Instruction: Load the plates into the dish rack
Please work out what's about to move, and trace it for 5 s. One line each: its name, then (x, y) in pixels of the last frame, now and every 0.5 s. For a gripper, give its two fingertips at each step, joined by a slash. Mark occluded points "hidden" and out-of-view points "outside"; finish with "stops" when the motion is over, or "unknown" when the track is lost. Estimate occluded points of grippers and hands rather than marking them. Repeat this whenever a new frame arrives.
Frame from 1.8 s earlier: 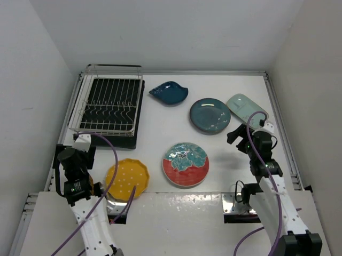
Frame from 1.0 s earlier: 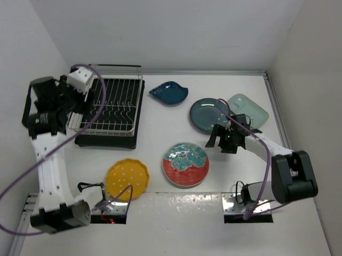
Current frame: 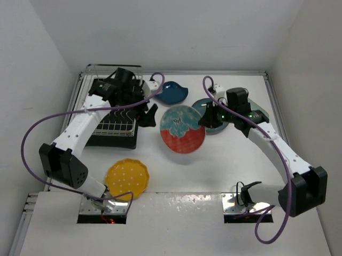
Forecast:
red and teal floral plate: (183, 129) (178, 127) (168, 117) (122, 91) (79, 94) (74, 91) (79, 99) (82, 103) stops
robot's left gripper: (149, 111)/(155, 125) (160, 114)/(161, 117) (157, 111)/(157, 111) (116, 71)/(116, 71) (65, 84)/(65, 84) (61, 80)/(61, 80) (69, 89)/(69, 89) (70, 93)/(71, 93) (63, 95)/(77, 98) (55, 87)/(74, 90) (58, 96)/(77, 99)
robot's right gripper: (199, 123)/(199, 123) (192, 116)/(192, 116) (185, 111)/(194, 106) (187, 101)/(202, 99) (190, 103)/(206, 103) (191, 105)/(207, 105) (192, 106)/(207, 106) (192, 107)/(208, 107) (172, 137)/(185, 131) (145, 166)/(156, 158) (142, 171)/(143, 170)

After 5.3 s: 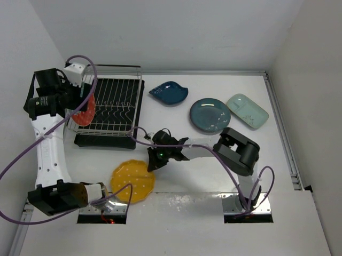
yellow polka-dot plate: (133, 181) (154, 169) (160, 148) (163, 137) (158, 114) (119, 93) (86, 92) (85, 99) (88, 105) stops
robot's left gripper: (70, 97)/(88, 102) (124, 106)/(133, 118) (150, 119)/(154, 130) (154, 123)/(155, 124) (152, 109)/(153, 110) (95, 70)/(96, 70) (70, 90)/(71, 90) (70, 88)/(71, 88) (74, 100)/(76, 100) (74, 95)/(84, 97) (70, 80)/(88, 83)
robot's right gripper: (149, 170)/(149, 170) (171, 152)/(171, 152) (173, 128)/(173, 128) (176, 120)/(176, 120) (169, 110)/(182, 101) (173, 100)/(189, 94) (175, 102)/(191, 98) (177, 104)/(193, 100) (178, 104)/(195, 100) (181, 105)/(197, 103) (216, 112)/(231, 120)

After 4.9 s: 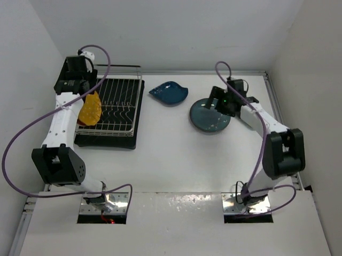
round dark teal plate: (210, 115) (207, 113) (199, 115) (164, 113) (158, 108) (125, 90) (89, 92) (84, 96) (85, 96) (90, 97) (93, 102)
robot's left gripper: (69, 84)/(86, 87) (84, 86)/(100, 90) (110, 90)/(125, 97) (142, 92)/(153, 102) (148, 102)/(148, 102) (118, 84)/(119, 84) (75, 83)/(75, 83) (73, 92)/(73, 92) (74, 85)/(74, 85) (79, 98)/(80, 98) (77, 98)/(84, 99)
robot's right gripper: (205, 106)/(221, 112) (220, 120)/(225, 124) (221, 116)/(221, 116) (181, 104)/(181, 104) (178, 100)/(178, 100) (170, 91)/(180, 89) (174, 94)/(185, 94) (176, 97)/(188, 97) stops

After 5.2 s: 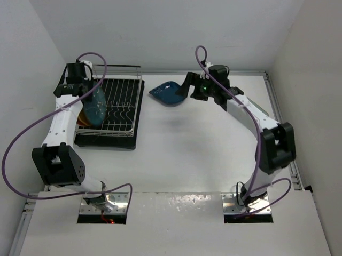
dark blue leaf-shaped plate: (169, 93) (169, 93) (169, 92) (174, 99) (176, 110) (159, 107) (124, 95) (108, 100) (109, 104) stops
robot's left gripper: (74, 95)/(85, 97) (67, 82)/(84, 85) (74, 82)/(90, 85) (114, 84)/(128, 92) (161, 95)/(168, 105) (164, 103)/(164, 103) (113, 78)/(114, 79) (93, 89)/(93, 89) (95, 95)/(96, 95) stops
robot's right gripper: (177, 93)/(190, 95) (181, 95)/(191, 99) (183, 93)/(185, 94) (196, 102)/(196, 102) (188, 100)/(188, 100) (185, 105)/(186, 104) (177, 99)/(189, 98) (180, 103)/(192, 103) (183, 102)/(195, 103) (184, 102)/(196, 103) (187, 102)/(200, 105)

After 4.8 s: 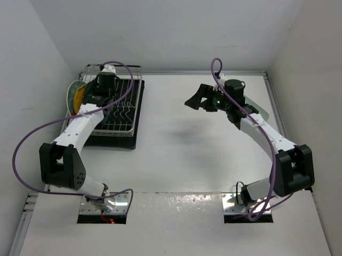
pale green rectangular plate: (247, 110) (247, 110) (247, 110) (247, 110) (247, 110) (247, 110) (247, 110) (247, 110) (240, 107) (199, 129) (175, 145)
robot's left gripper: (96, 96)/(96, 96) (95, 93)/(96, 94) (95, 97)/(97, 98) (95, 102)/(101, 103) (99, 115)/(109, 118) (94, 100)/(108, 103) (96, 94)/(112, 99) (97, 97)/(113, 101) (107, 91)/(124, 97) (139, 99)/(150, 108) (170, 128)/(174, 139)
robot's right gripper: (186, 102)/(198, 104) (188, 102)/(200, 105) (189, 102)/(201, 104) (190, 101)/(202, 103) (191, 104)/(203, 106) (194, 104)/(207, 107) (252, 109)/(259, 122) (258, 112)/(264, 121) (255, 117)/(255, 117) (217, 125)/(217, 125) (192, 135)/(192, 135)

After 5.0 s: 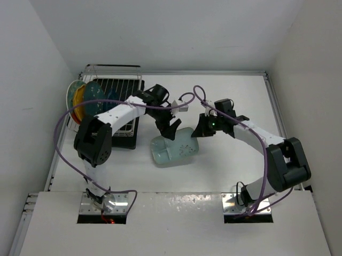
pale green rectangular plate: (175, 146) (176, 143) (159, 101) (125, 94) (117, 99) (120, 104) (122, 105) (122, 106) (119, 106) (119, 108) (122, 109)
robot's left gripper: (170, 128)/(174, 139) (172, 136)/(172, 136) (154, 97)/(154, 97) (113, 86)/(114, 87) (109, 92)/(109, 92) (113, 98)/(114, 98) (114, 101)/(115, 101) (114, 101)/(114, 101) (110, 102)/(111, 102) (112, 102)/(112, 103) (116, 103)/(117, 103)
robot's right gripper: (192, 135)/(192, 135) (190, 128)/(190, 128) (183, 114)/(196, 114) (187, 114)/(200, 115) (187, 114)/(201, 115) (188, 116)/(201, 117) (189, 117)/(202, 119) stops

